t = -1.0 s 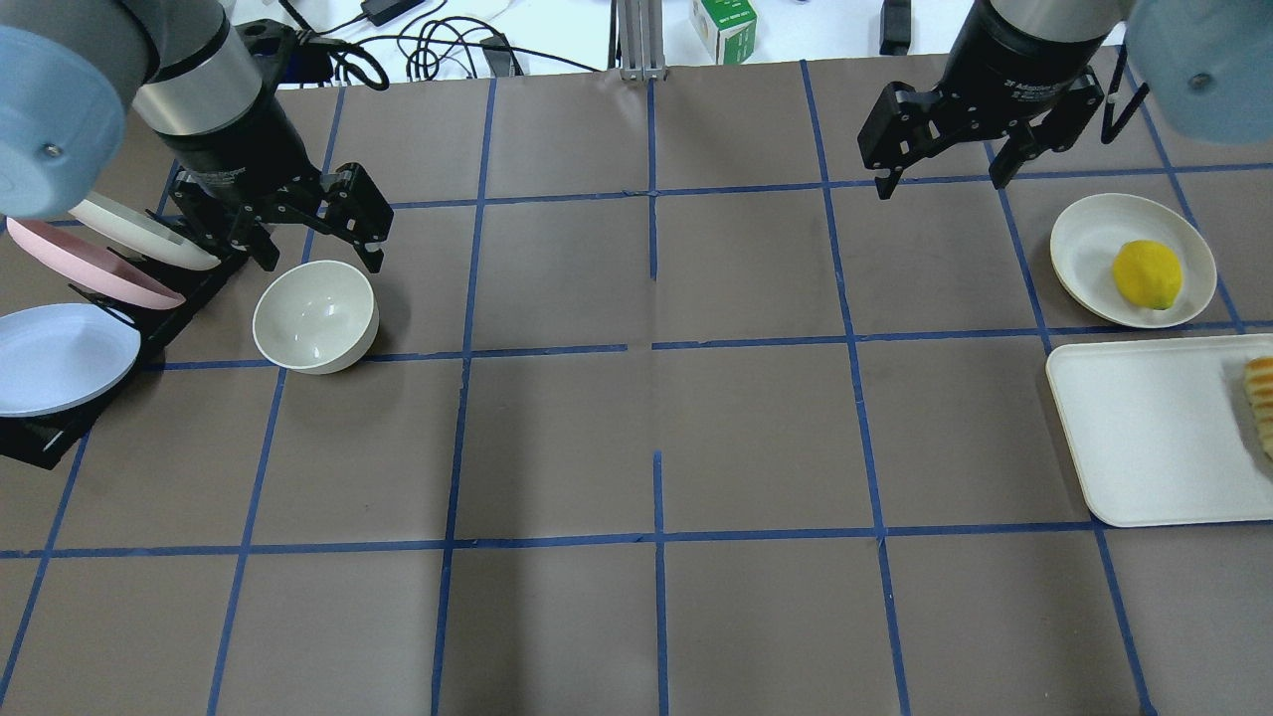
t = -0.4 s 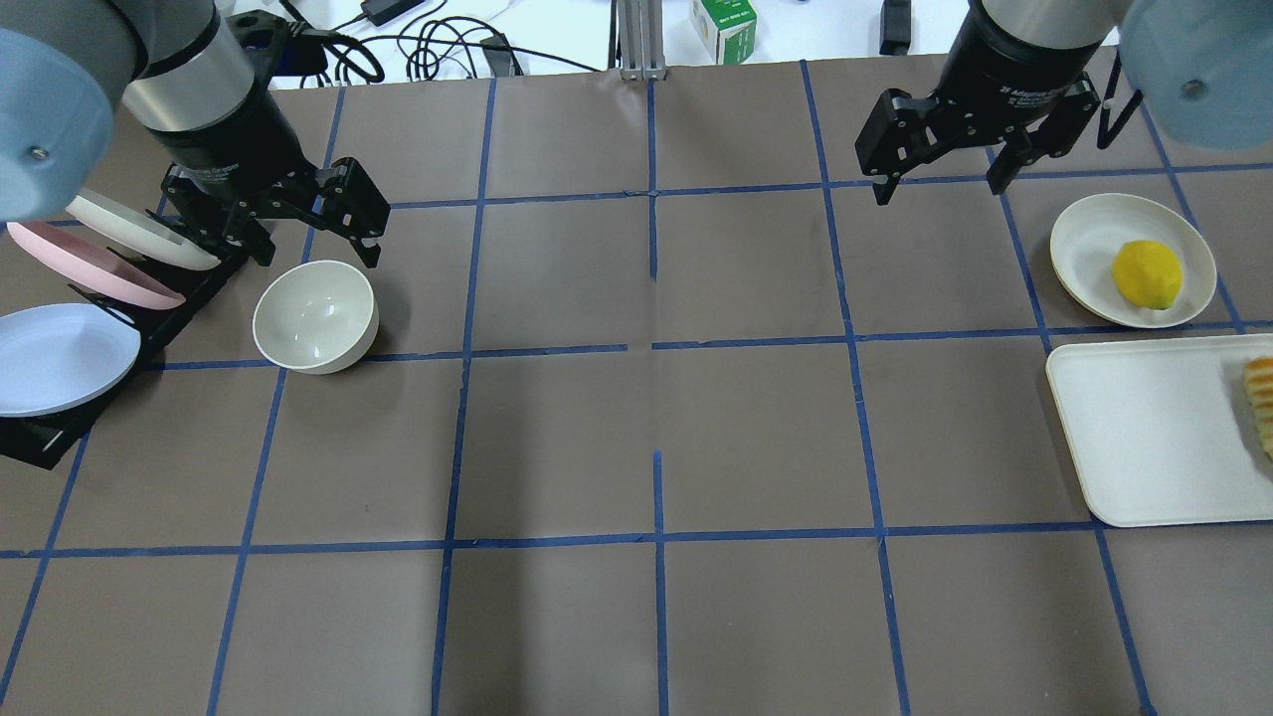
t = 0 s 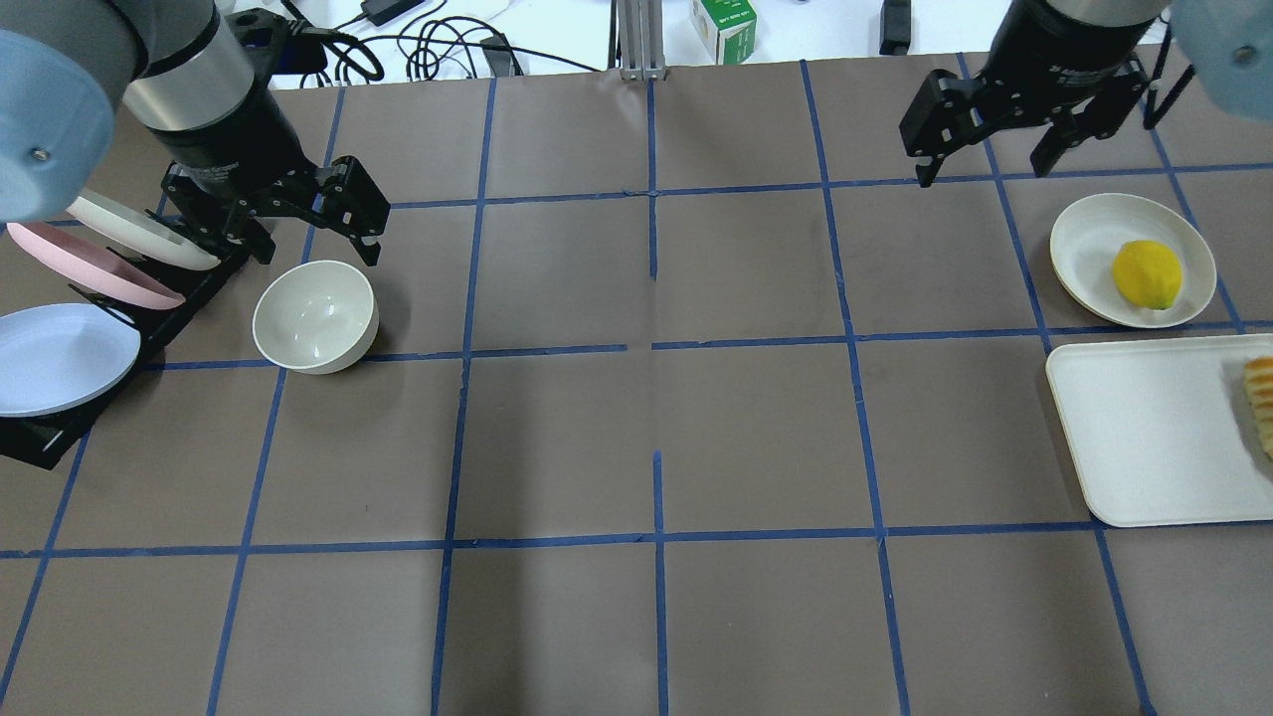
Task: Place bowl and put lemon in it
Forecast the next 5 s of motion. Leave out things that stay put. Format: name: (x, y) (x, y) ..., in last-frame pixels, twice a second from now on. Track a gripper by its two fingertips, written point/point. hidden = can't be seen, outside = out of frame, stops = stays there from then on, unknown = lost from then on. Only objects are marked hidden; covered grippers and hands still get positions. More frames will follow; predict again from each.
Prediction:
white bowl: (314, 316) (314, 316) (314, 316) (314, 316) (314, 316) (314, 316) (314, 316) (374, 274) (464, 255) (607, 276) (641, 306)
yellow lemon: (1148, 274) (1148, 274) (1148, 274) (1149, 275) (1151, 278) (1198, 262) (1249, 245) (1098, 234) (989, 228) (953, 231) (949, 231)
robot's left gripper: (277, 258)/(373, 258) (276, 247)/(370, 248) (213, 250)/(303, 242) (168, 289)/(246, 274) (207, 324)/(277, 310) (232, 340)/(294, 328) (264, 338)/(287, 333) (292, 298)/(292, 298) (420, 266)/(420, 266) (551, 298)/(551, 298) (589, 330)/(589, 330)
robot's right gripper: (928, 180)/(1033, 171) (1118, 174)/(1220, 169) (1153, 216)/(1233, 202) (1127, 267)/(1196, 256) (1124, 291)/(1166, 284) (1165, 264)/(1212, 256) (1228, 258)/outside (1091, 243)/(1155, 242) (928, 236)/(993, 244) (910, 238)/(974, 245) (906, 238)/(969, 245)

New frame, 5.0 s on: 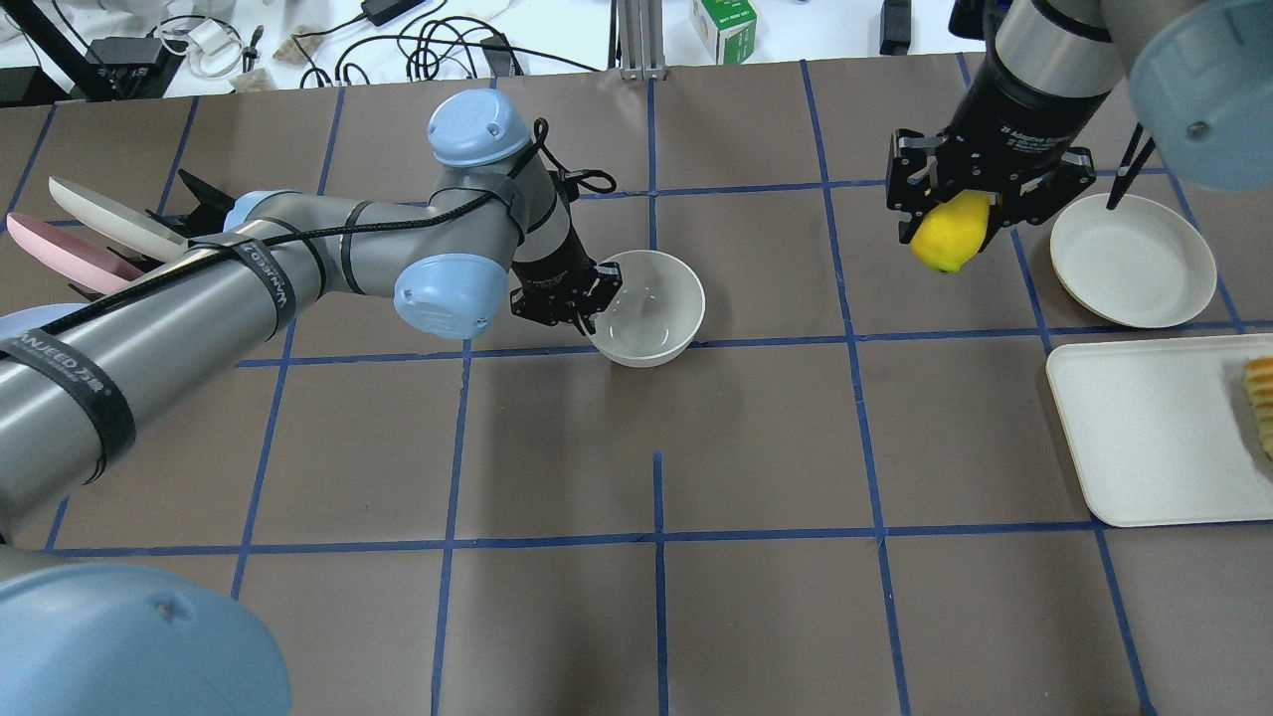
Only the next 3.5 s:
yellow lemon: (949, 231) (872, 247) (795, 263) (718, 278) (679, 304) (642, 328) stops
robot's left gripper: (590, 331)/(590, 331) (583, 339)/(608, 332) (506, 286)/(575, 270) (364, 228)/(445, 222) (312, 224)/(399, 218) (310, 213)/(399, 205) (295, 209)/(389, 200) (290, 215)/(385, 207)
robot's right gripper: (906, 238)/(969, 246) (899, 240)/(963, 247) (787, 257)/(844, 258) (659, 305)/(706, 306) (618, 332)/(661, 334) (621, 335)/(679, 337) (613, 296)/(691, 299) (731, 253)/(831, 256)

